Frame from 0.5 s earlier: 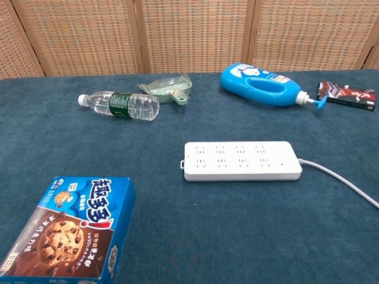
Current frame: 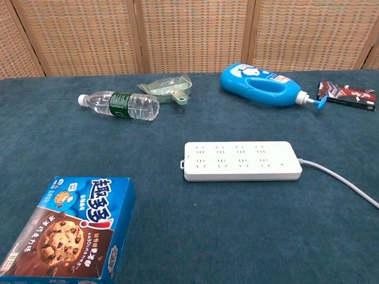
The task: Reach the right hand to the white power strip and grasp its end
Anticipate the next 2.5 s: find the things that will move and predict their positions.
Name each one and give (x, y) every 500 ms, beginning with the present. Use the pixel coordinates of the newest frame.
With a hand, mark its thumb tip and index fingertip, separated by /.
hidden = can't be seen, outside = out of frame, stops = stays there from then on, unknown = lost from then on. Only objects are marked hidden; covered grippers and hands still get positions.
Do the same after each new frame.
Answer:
right robot hand: outside (378, 98)/(333, 73) (317, 136)/(287, 135) (302, 147)/(277, 146) (302, 153)/(277, 153) (302, 155)/(277, 155)

